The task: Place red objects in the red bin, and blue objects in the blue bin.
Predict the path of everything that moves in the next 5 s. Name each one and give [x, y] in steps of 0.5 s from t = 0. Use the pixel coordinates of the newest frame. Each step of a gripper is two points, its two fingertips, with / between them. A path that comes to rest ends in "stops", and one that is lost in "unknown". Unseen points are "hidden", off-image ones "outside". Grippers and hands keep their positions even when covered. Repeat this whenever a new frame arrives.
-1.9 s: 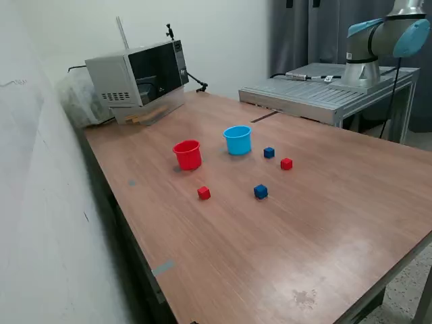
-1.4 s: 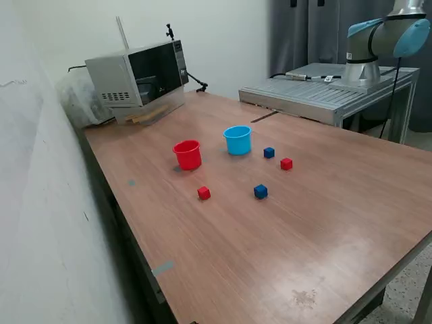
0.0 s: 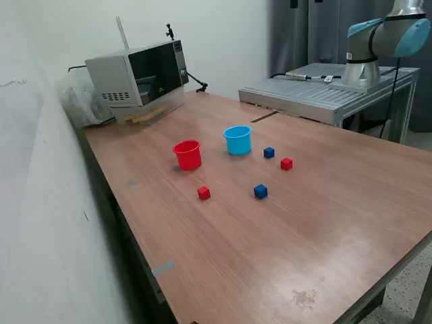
gripper: [294, 8]/[317, 2] [295, 50]/[317, 49] [297, 90]/[318, 93] [288, 115]/[306, 121] [281, 125]/[299, 132] [275, 133]/[293, 140] [263, 134]/[279, 141] [258, 136]/[274, 144] [258, 137]/[274, 146] [259, 138]/[276, 147] [263, 139]/[280, 148]

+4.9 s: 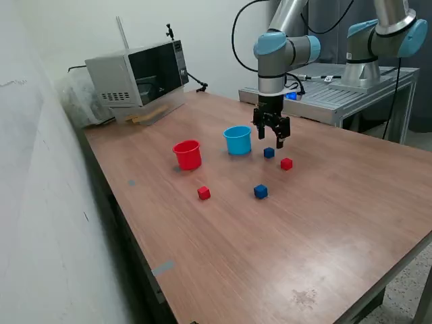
blue cube: [269, 153] [269, 153] [269, 153] [269, 153] [271, 153] [271, 151] [263, 129] [254, 113] [245, 113] [236, 115] [232, 117]
gripper: [262, 139]/[279, 148] [264, 141]/[281, 149] [264, 143]/[281, 152] [264, 144]/[282, 153] [273, 152]/[273, 152] [273, 151]/[273, 151] [265, 129]/[265, 129] [257, 111]/[257, 111] [243, 109]/[243, 109] [238, 114]/[238, 114] [233, 116]/[233, 116]

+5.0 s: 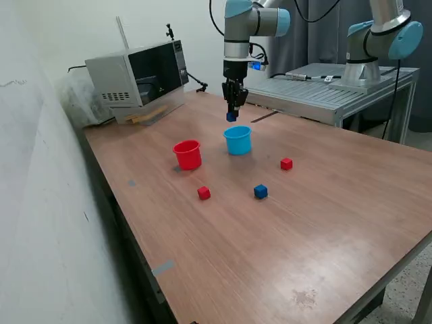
gripper: [233, 116]/[233, 116] [232, 115]/[232, 115] [227, 108]/[238, 115] [233, 99]/[246, 105] [260, 73]/[283, 77] [277, 56]/[308, 57] [277, 105]/[306, 111] [268, 156]/[290, 169] [257, 173]/[278, 187] [255, 180]/[276, 193] [257, 188]/[264, 192]

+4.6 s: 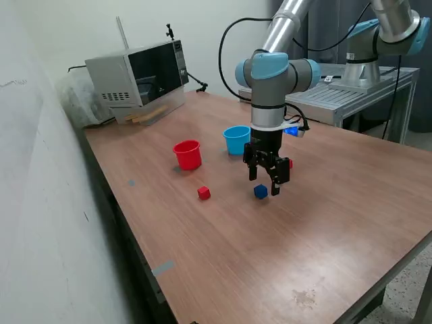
blue cube: [261, 192] [260, 191] [259, 190] [251, 162] [235, 129] [232, 121] [232, 119] hidden hidden hidden hidden
gripper: [255, 180]/[276, 194] [259, 191]/[259, 191] [258, 190]/[258, 190] [250, 164]/[250, 164] [231, 125]/[231, 125] [226, 117]/[226, 117] [228, 118]/[228, 118] [233, 120]/[233, 120] [231, 116]/[238, 121] [234, 109]/[247, 115] [272, 104]/[296, 109]

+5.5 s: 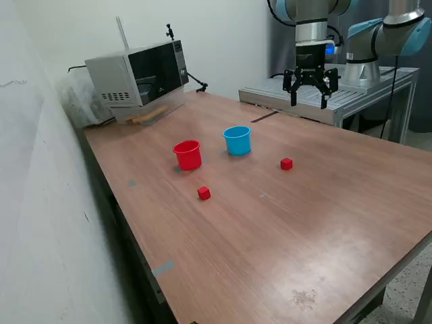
gripper: [295, 106]/[323, 108] [293, 117]/[320, 121] [285, 139]/[310, 145] [283, 146]/[308, 153] [282, 148]/[305, 155] [284, 149]/[307, 156] [285, 153]/[308, 160] [284, 157]/[307, 164] [281, 158]/[303, 167] [275, 158]/[296, 166] [284, 165]/[284, 165]

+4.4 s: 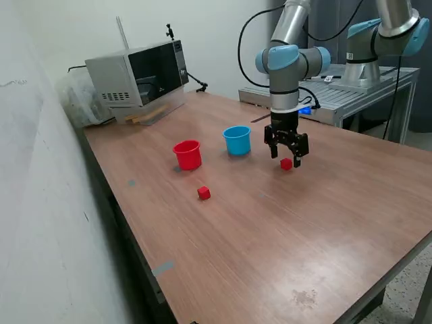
red cube: [286, 164] [285, 163] [282, 157] [270, 130] [238, 105] [203, 106] [188, 117] [186, 124] [186, 130] stops
gripper: [276, 158]/[297, 166] [284, 165]/[284, 165] [283, 161]/[283, 161] [271, 131]/[271, 131] [236, 107]/[236, 107] [202, 107]/[202, 107] [186, 120]/[186, 120] [185, 130]/[185, 130] [185, 133]/[185, 133] [182, 131]/[182, 131] [182, 131]/[182, 131]

